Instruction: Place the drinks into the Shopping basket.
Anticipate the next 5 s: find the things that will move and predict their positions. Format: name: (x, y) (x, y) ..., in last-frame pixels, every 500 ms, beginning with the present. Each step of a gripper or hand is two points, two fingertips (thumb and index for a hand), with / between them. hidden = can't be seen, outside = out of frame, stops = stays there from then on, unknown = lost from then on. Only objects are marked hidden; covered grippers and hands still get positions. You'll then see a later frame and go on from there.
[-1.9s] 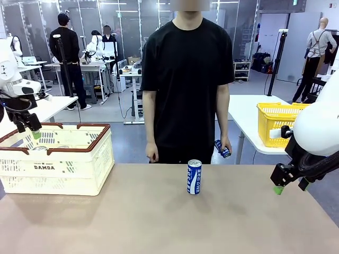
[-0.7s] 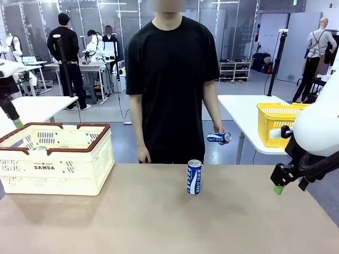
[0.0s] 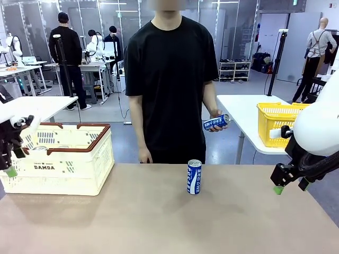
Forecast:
blue Pocari Sweat can: (217, 122) (219, 123) (219, 123) (220, 124) (224, 132) (233, 155) (243, 178) (246, 184) stops
hand on the left: (151, 162)/(146, 165) (151, 162)/(146, 165) (151, 162)/(146, 165) (151, 162)/(146, 165) (150, 162)/(145, 165) (148, 162)/(143, 164) (146, 160)/(142, 162) (153, 159)/(149, 161) (172, 160)/(167, 162) (185, 160)/(181, 163) (176, 158)/(172, 161)
hand on the right: (219, 115)/(226, 127) (220, 116)/(225, 129) (220, 116)/(226, 129) (221, 117)/(227, 129) (222, 125)/(231, 135) (227, 148)/(242, 156) (235, 170)/(252, 180) (234, 170)/(249, 178) (226, 155)/(234, 160) (220, 143)/(221, 146) (219, 144)/(219, 148)
robot's left gripper: (14, 175)/(23, 157) (11, 177)/(22, 160) (16, 177)/(28, 159) (61, 169)/(75, 149) (119, 157)/(129, 140) (150, 158)/(157, 143) (150, 159)/(156, 145) (110, 176)/(119, 161) (112, 181)/(121, 164) (140, 170)/(148, 154) (171, 165)/(177, 149)

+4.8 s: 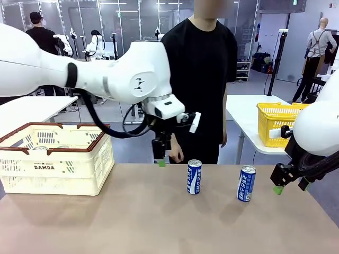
hand on the left: (182, 159)/(177, 162) (168, 157)/(163, 160) (153, 156)/(149, 158) (141, 156)/(137, 158) (136, 156)/(132, 158) stops
hand on the right: (222, 143)/(222, 147) (214, 144)/(215, 149) (206, 144)/(208, 150) (196, 140)/(198, 145) (190, 138)/(191, 144) (185, 138)/(186, 143) stops
robot's left gripper: (161, 166)/(167, 151) (173, 165)/(179, 149) (173, 165)/(179, 149) (187, 168)/(192, 152) (196, 170)/(199, 155) (196, 171)/(197, 156) (193, 173)/(194, 158) (194, 175)/(194, 161) (194, 179)/(195, 166) (196, 179)/(196, 168) (195, 178)/(195, 172)

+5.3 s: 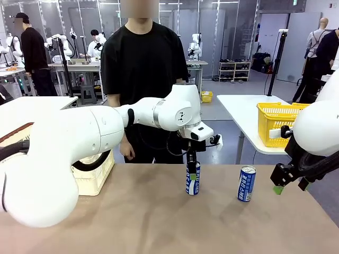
blue Pocari Sweat can: (193, 178) (196, 173) (182, 149) (147, 145) (114, 153) (96, 150) (88, 147) (83, 143) (77, 123) (71, 122) (65, 121)
hand on the left: (134, 157)/(130, 159) (133, 157)/(129, 159) (133, 157)/(129, 159) (133, 156)/(129, 159) (132, 155)/(129, 158) (138, 155)/(134, 158) (147, 155)/(144, 158) (157, 155)/(153, 158) (164, 156)/(160, 158) (160, 155)/(157, 157) (157, 153)/(153, 155)
hand on the right: (185, 138)/(186, 143) (184, 138)/(185, 143) (183, 138)/(185, 143) (182, 139)/(185, 143) (182, 139)/(184, 143) (188, 140)/(190, 143) (197, 140)/(199, 144) (206, 141)/(209, 146) (214, 142)/(217, 147) (214, 144)/(216, 149) (214, 147)/(216, 152)
robot's left gripper: (194, 176)/(194, 175) (197, 173)/(198, 166) (184, 151)/(185, 144) (151, 134)/(153, 127) (113, 154)/(115, 145) (95, 153)/(97, 142) (80, 147)/(82, 137) (81, 148)/(84, 138) (75, 124)/(76, 116) (66, 118)/(65, 113) (65, 120)/(64, 115)

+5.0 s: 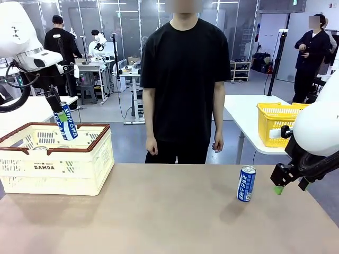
blue Pocari Sweat can: (65, 121) (71, 123) (81, 128) (83, 136) (83, 143) (85, 150) (84, 154) (84, 158) (79, 159) stops
hand on the left: (157, 153)/(153, 155) (150, 152)/(146, 153) (144, 152)/(140, 153) (140, 152)/(136, 154) (139, 153)/(135, 155) (141, 155)/(137, 156) (145, 155)/(141, 157) (149, 155)/(146, 157) (151, 155)/(147, 157) (149, 154)/(145, 156) (146, 153)/(142, 155)
hand on the right: (214, 147)/(216, 152) (207, 148)/(209, 152) (200, 146)/(202, 151) (195, 145)/(197, 150) (194, 145)/(196, 149) (195, 144)/(197, 148) (198, 143)/(201, 148) (202, 142)/(204, 148) (205, 145)/(207, 150) (203, 146)/(205, 151) (201, 147)/(203, 151)
robot's left gripper: (65, 120)/(64, 115) (70, 123)/(69, 118) (83, 127)/(83, 120) (79, 136)/(82, 129) (82, 144)/(87, 136) (82, 151)/(87, 144) (82, 158)/(88, 152) (82, 159)/(88, 152) (77, 160)/(83, 154) (73, 160)/(80, 155) (74, 161)/(83, 154)

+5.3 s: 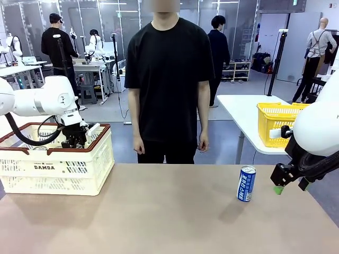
hand on the left: (144, 153)/(140, 155) (143, 153)/(139, 155) (142, 153)/(139, 155) (140, 153)/(136, 155) (137, 153)/(132, 155) (137, 153)/(133, 155) (142, 153)/(138, 155) (145, 153)/(141, 155) stops
hand on the right: (199, 148)/(201, 152) (198, 147)/(200, 151) (197, 146)/(199, 150) (193, 144)/(195, 149) (190, 142)/(192, 147) (191, 142)/(193, 146) (197, 141)/(199, 146) (201, 142)/(203, 147) stops
robot's left gripper: (74, 161)/(84, 152) (72, 154)/(82, 145) (68, 142)/(78, 132) (64, 141)/(74, 131) (65, 141)/(75, 131) (65, 141)/(75, 131) (61, 138)/(72, 128) (32, 140)/(47, 126) (20, 158)/(39, 142) (16, 163)/(38, 147) (16, 162)/(37, 145)
robot's right gripper: (301, 189)/(277, 192) (301, 189)/(277, 192) (301, 189)/(277, 192) (301, 189)/(277, 192) (301, 189)/(277, 192) (300, 188)/(277, 191) (291, 161)/(270, 169) (273, 155)/(255, 163) (263, 155)/(247, 162) (261, 155)/(245, 162) (259, 158)/(243, 164)

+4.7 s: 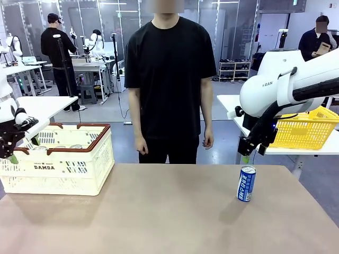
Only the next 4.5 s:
blue Pocari Sweat can: (246, 184) (246, 184) (246, 184) (246, 184) (246, 184) (246, 184) (247, 184) (247, 184) (244, 177) (236, 166)
hand on the right: (204, 144)/(206, 149) (202, 144)/(205, 148) (204, 143)/(207, 148) (207, 143)/(209, 148) (208, 144)/(210, 149) (206, 144)/(208, 149) (203, 144)/(205, 149) (201, 143)/(203, 148) (199, 143)/(201, 148) (197, 143)/(199, 149)
robot's right gripper: (261, 155)/(245, 162) (257, 162)/(241, 167) (256, 167)/(241, 172) (257, 169)/(242, 175) (255, 172)/(241, 178) (254, 174)/(240, 180) (251, 178)/(242, 181) (248, 180)/(245, 181) (248, 172)/(239, 177) (240, 157)/(230, 163)

